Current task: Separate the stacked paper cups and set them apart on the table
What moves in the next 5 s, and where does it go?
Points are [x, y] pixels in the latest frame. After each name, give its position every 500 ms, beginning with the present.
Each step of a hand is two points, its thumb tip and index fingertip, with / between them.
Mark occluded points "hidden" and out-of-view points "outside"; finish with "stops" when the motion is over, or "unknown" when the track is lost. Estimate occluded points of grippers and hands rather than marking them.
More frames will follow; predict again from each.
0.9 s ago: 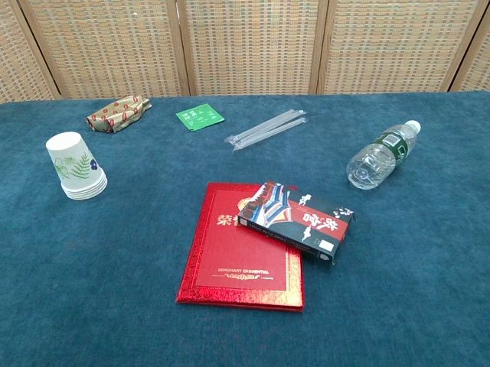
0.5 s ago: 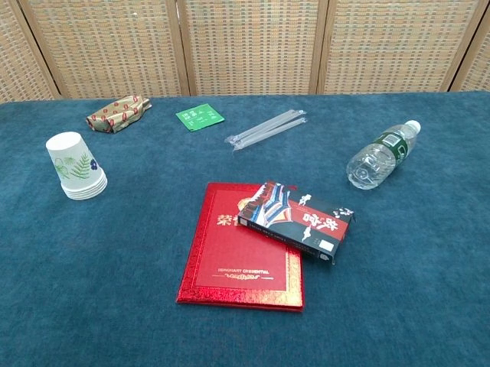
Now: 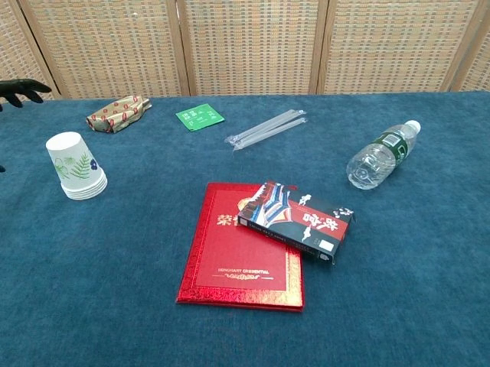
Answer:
white floral paper cups: [76, 163] [76, 163] [76, 162] [78, 147] [135, 100] [232, 85] [279, 81] [286, 87] [291, 90] [296, 86] [297, 88]
white floral paper cups: [79, 169] [79, 169] [79, 168] [83, 153] [144, 104] [242, 86] [289, 83] [296, 87] [302, 89] [307, 83] [310, 81]
left robot hand: [5, 170]/[51, 90] [51, 168]/[88, 122] [61, 166]/[83, 136] [63, 150]/[78, 119] [118, 103]/[120, 74] [214, 85]/[206, 60] [260, 82]/[248, 63] [269, 89]/[256, 74] [275, 94]/[261, 82] [277, 98]/[264, 87] [279, 101]/[265, 90]
right robot hand: outside outside outside outside outside outside [420, 85]/[382, 28] [363, 85]/[330, 39] [327, 82]/[302, 50] [326, 67]/[311, 54] [328, 60]/[320, 54]

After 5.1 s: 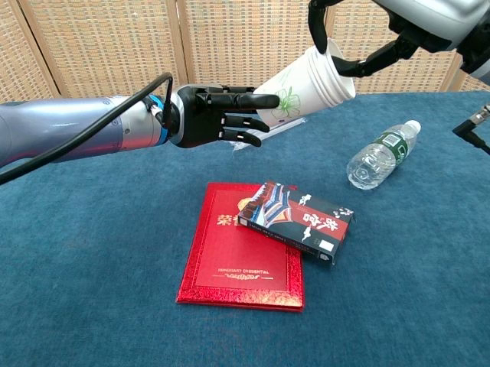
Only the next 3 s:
white floral paper cups: [297, 89] [281, 88] [230, 96] [151, 119] [102, 149] [118, 146] [143, 143]
white floral paper cups: [311, 81] [322, 73] [356, 74] [420, 96] [454, 147] [456, 202] [461, 217]
left robot hand: [279, 102]/[265, 91] [263, 100]/[250, 89] [213, 104]/[204, 90] [134, 123]/[139, 100] [85, 151]/[98, 125] [81, 158]/[104, 106] [16, 108]/[25, 56]
right robot hand: [328, 60]/[322, 54] [342, 50]/[339, 43] [386, 49]/[384, 41] [448, 71]/[447, 66] [471, 124]/[474, 123] [463, 130]/[383, 107] outside

